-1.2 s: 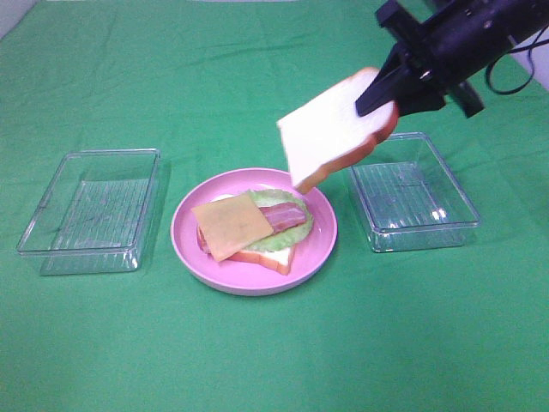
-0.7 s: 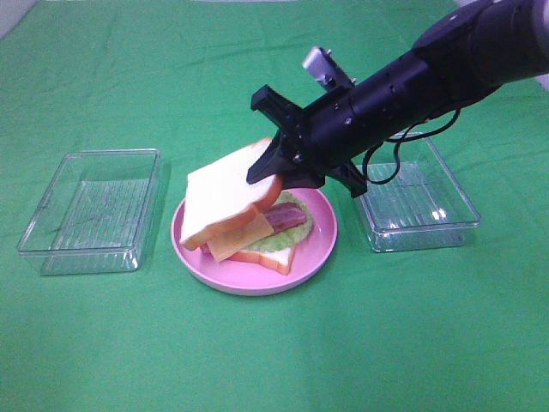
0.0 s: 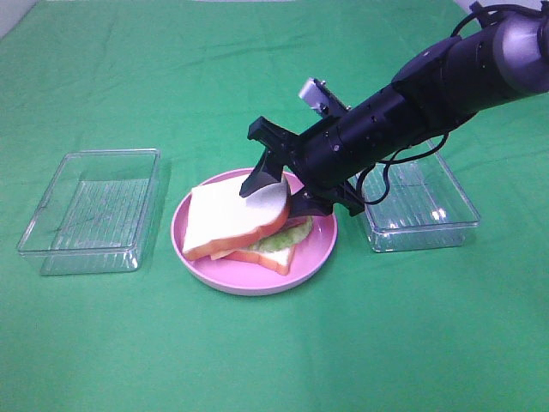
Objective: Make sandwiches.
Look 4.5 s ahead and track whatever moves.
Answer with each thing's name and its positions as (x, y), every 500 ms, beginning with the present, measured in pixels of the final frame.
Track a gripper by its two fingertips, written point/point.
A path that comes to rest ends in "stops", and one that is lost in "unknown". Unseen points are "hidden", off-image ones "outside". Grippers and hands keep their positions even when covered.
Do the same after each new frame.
black gripper: (243, 191)/(276, 215) (309, 180)/(361, 190) (383, 168)/(441, 163) outside outside outside outside outside outside outside

